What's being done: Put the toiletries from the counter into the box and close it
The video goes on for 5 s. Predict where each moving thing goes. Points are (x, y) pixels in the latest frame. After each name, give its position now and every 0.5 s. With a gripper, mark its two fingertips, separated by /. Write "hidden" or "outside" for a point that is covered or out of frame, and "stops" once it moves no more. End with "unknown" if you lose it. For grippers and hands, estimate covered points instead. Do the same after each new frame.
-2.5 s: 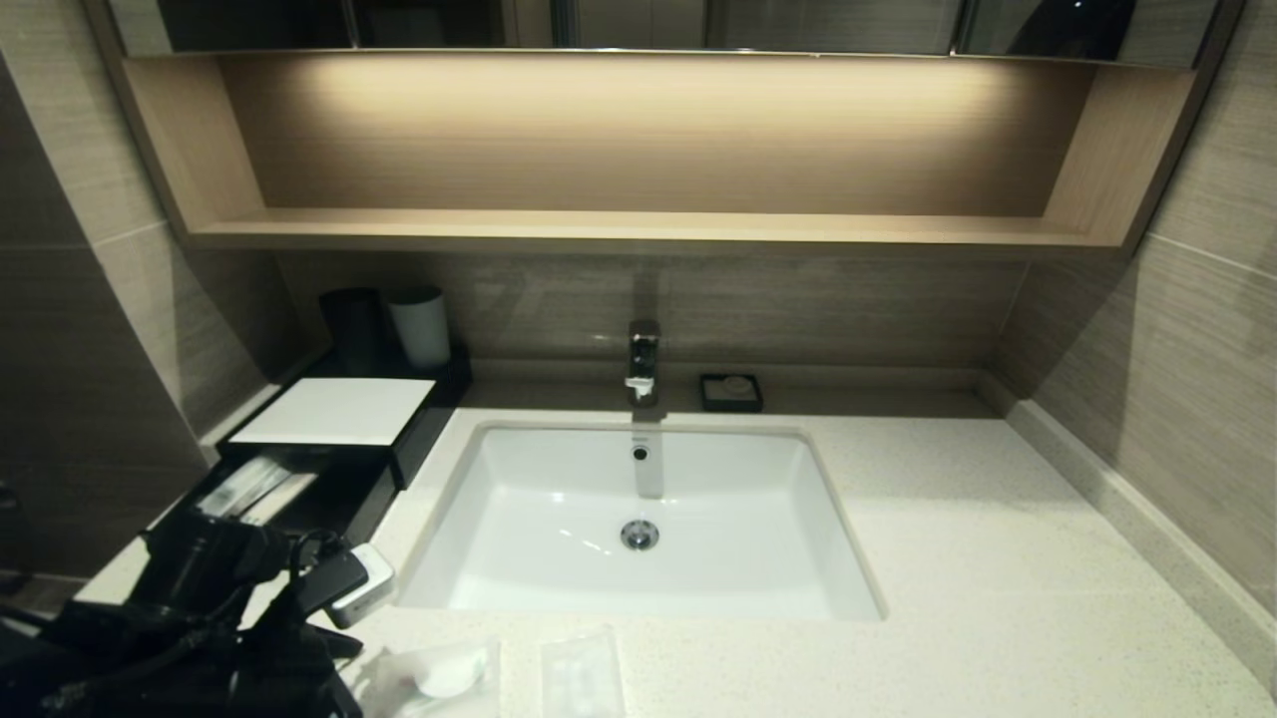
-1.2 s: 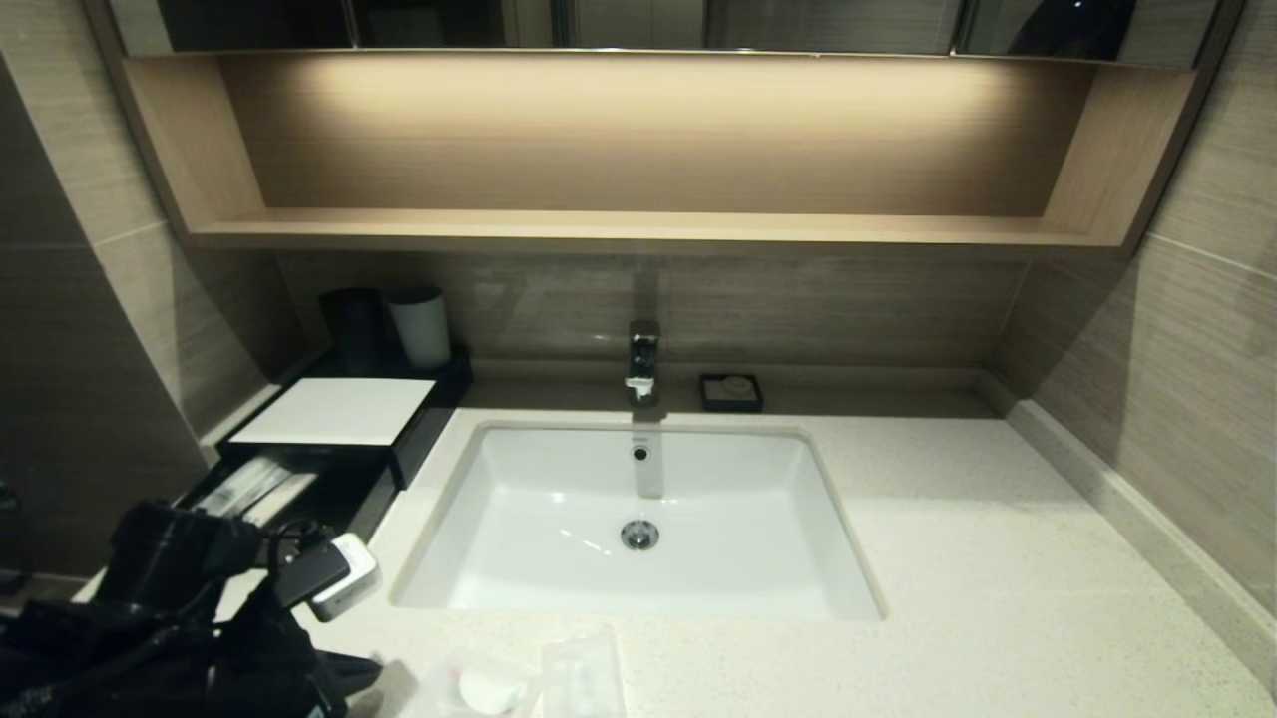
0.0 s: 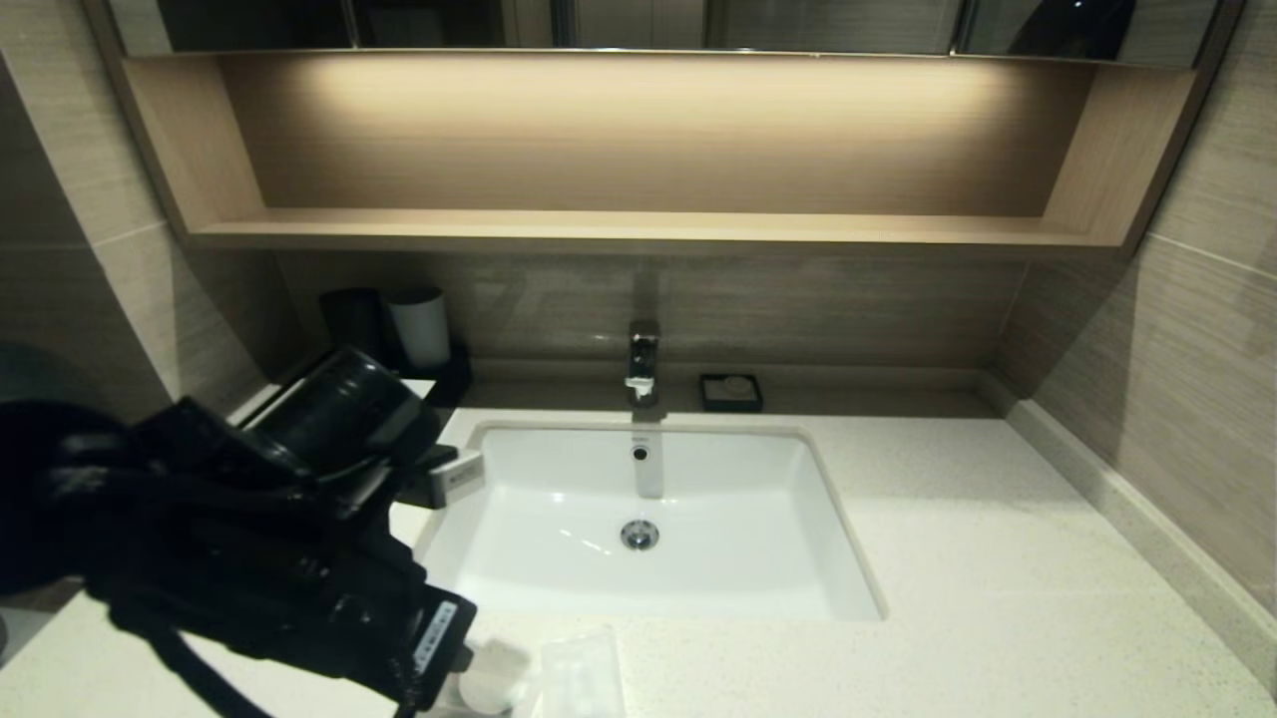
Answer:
robot's left gripper: (461, 654)/(464, 655) (513, 646)/(516, 646) (520, 653)/(523, 653) (522, 652)/(525, 651) (537, 648)/(541, 648) (552, 665)/(555, 665) (525, 682)/(583, 688) (511, 683)/(608, 707) (505, 682)/(615, 714) stops

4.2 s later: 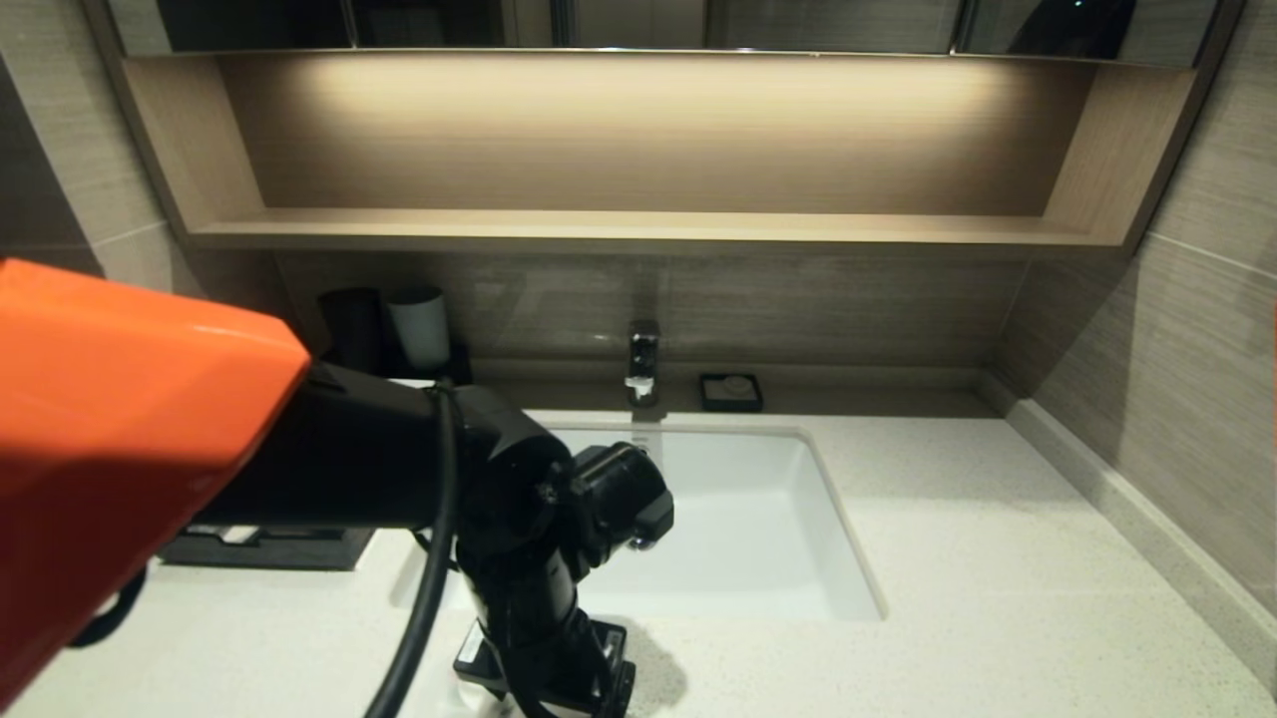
slim clear toiletry packet: hidden hidden hidden hidden hidden hidden hidden hidden (353, 471) (308, 455) (287, 461)
robot's left gripper: (502, 682)/(614, 715) (498, 685)/outside (496, 686)/outside (498, 686)/outside (528, 696)/(577, 710) (551, 702)/(553, 703) (537, 626)/(540, 626) (405, 514)/(408, 514) (351, 476)/(354, 475) (305, 457)/(307, 456) (284, 460)/(286, 459)

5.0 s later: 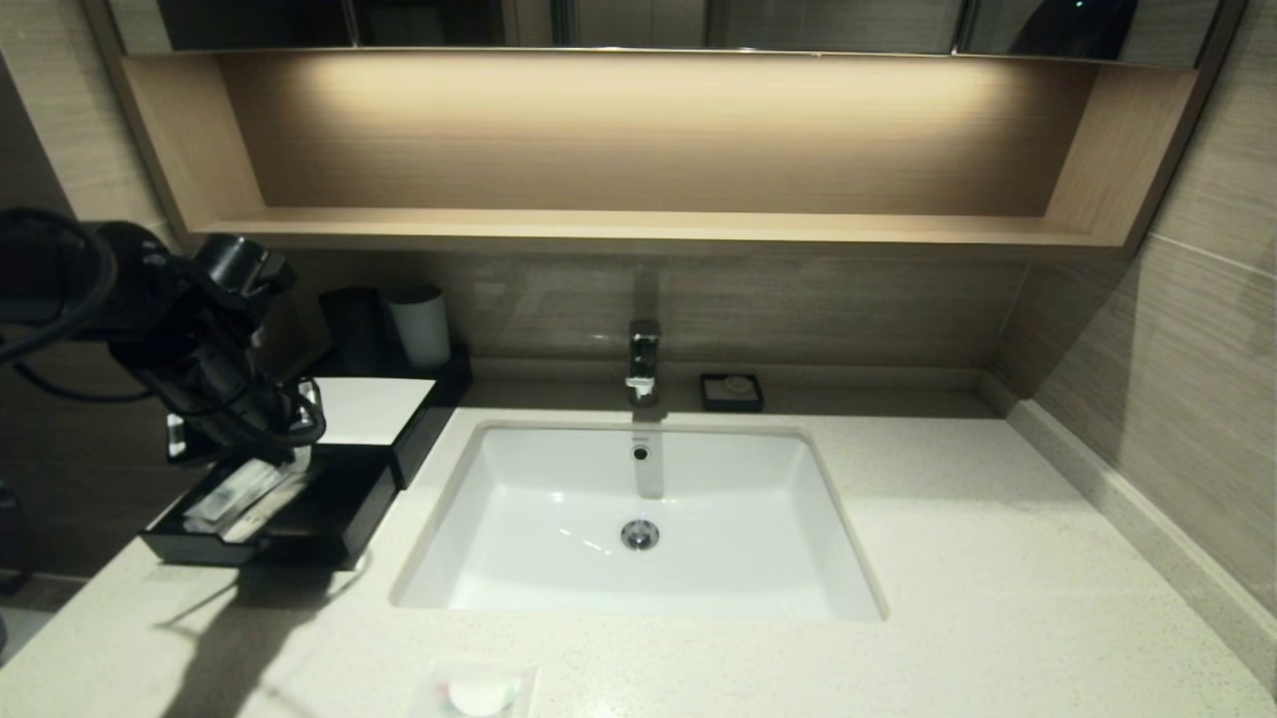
slim clear toiletry packet: (287, 461) (288, 469) (289, 478) (293, 487) (299, 493) (307, 488) (313, 483) (315, 481) (315, 481) (315, 481) hidden
robot's left gripper: (284, 460)/(286, 459) (286, 473)/(288, 472) (287, 489)/(289, 488) (289, 503)/(292, 502) (299, 513)/(301, 512) (306, 498)/(308, 497) (313, 500)/(316, 500) (318, 495)/(327, 493) (281, 491)/(345, 471) (234, 474)/(331, 444) (339, 497)/(381, 488)

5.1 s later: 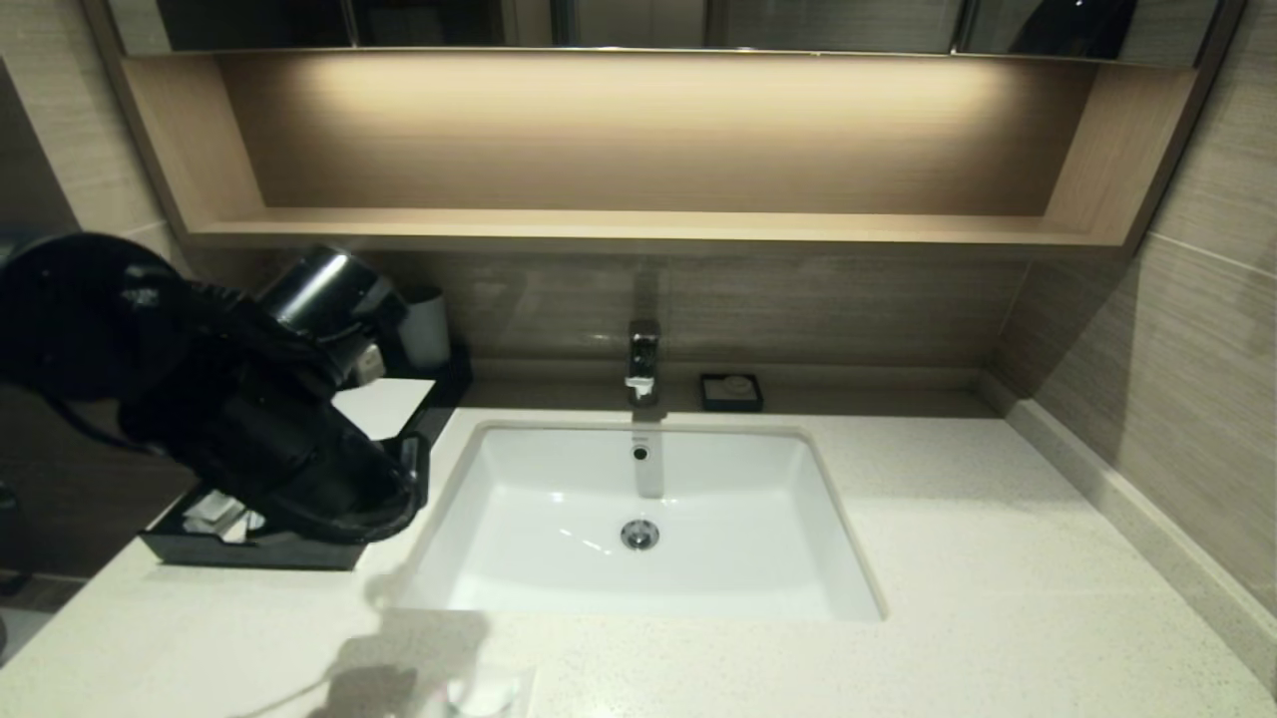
robot's left gripper: (394, 519)/(398, 519) (477, 599)/(480, 599) (526, 617)/(529, 616) (529, 633)/(532, 632) (505, 631)/(508, 630) (442, 656)/(445, 655) (392, 681)/(395, 681) (423, 673)/(426, 674) (411, 667)/(414, 668) (417, 672)/(419, 674) (402, 715)/(404, 716)

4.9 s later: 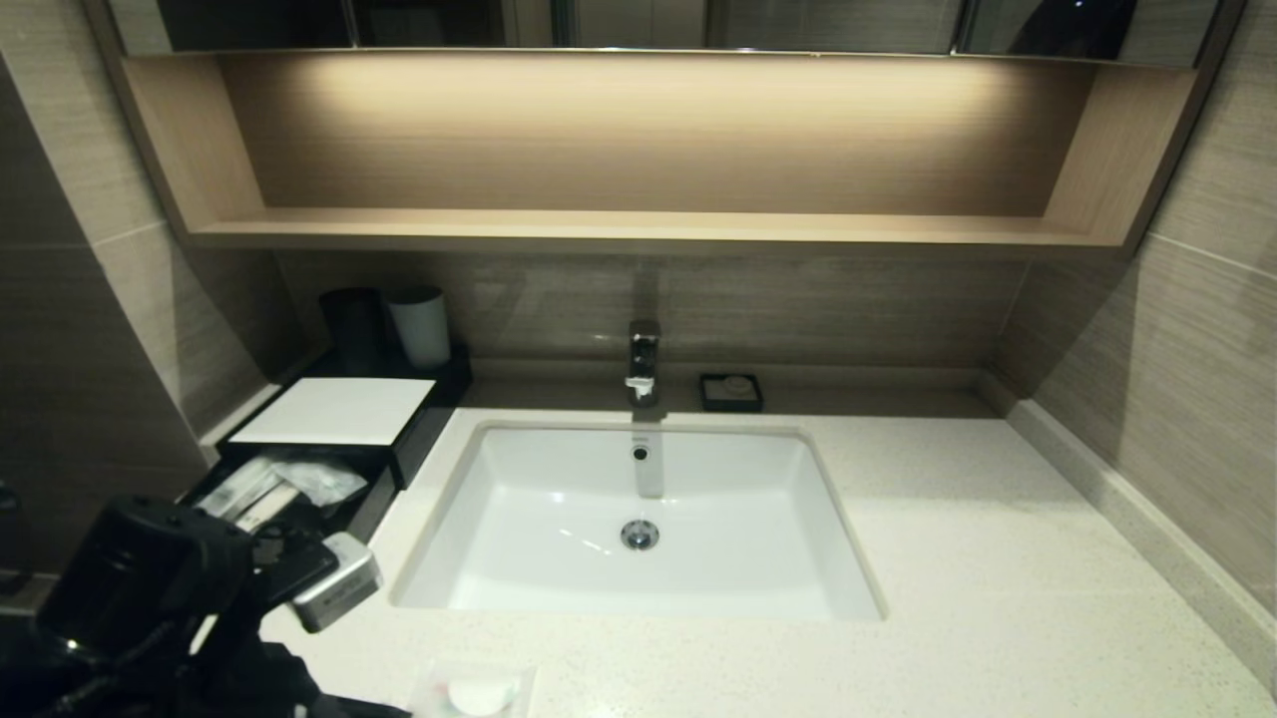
robot's left gripper: (400, 714)/(402, 716) (410, 707)/(412, 709) (412, 716)/outside outside outside (408, 702)/outside (404, 676)/outside (401, 675)/outside (405, 669)/outside (409, 681)/outside (410, 684)/outside

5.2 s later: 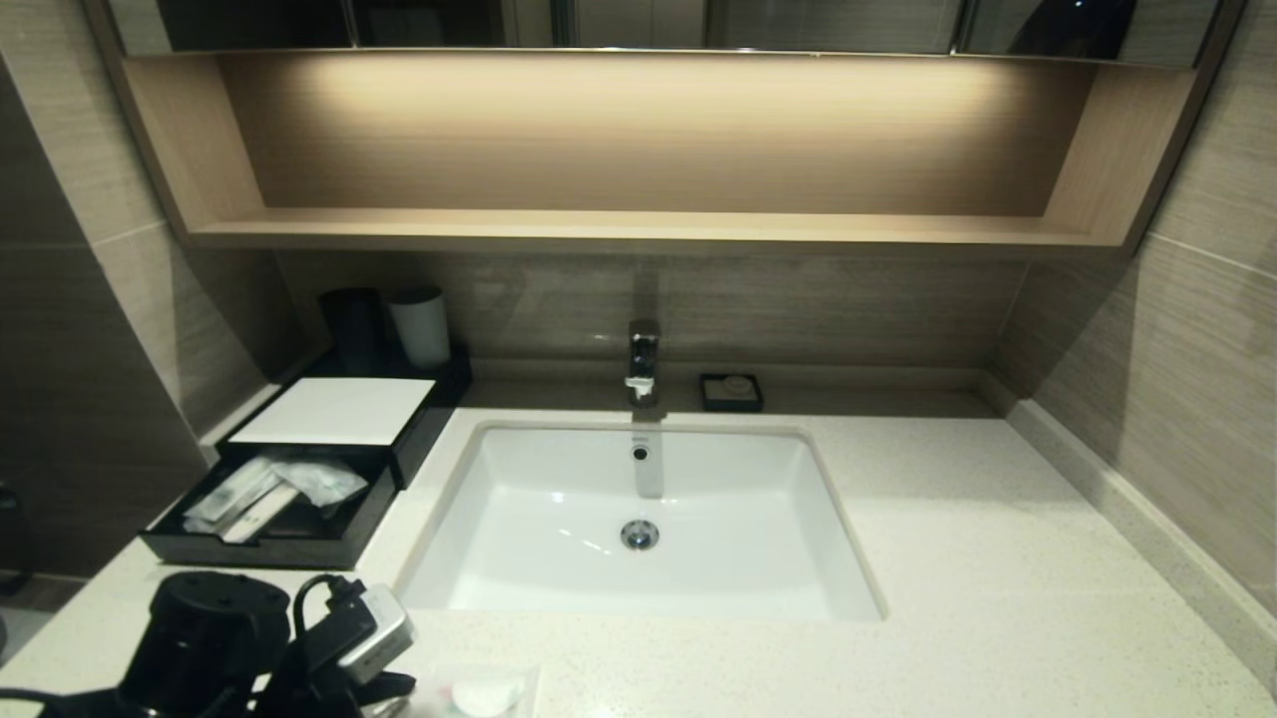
clear packet with round cotton pads: (477, 698) (477, 698) (477, 698) (477, 698) (471, 699) (464, 700) (440, 697) (411, 694) stops
robot's left gripper: (408, 681)/outside (421, 637)/outside (432, 625)/(495, 716) (424, 656)/outside (424, 691)/outside (417, 703)/outside (369, 678)/outside (358, 663)/outside (358, 668)/outside (359, 673)/outside (358, 679)/outside

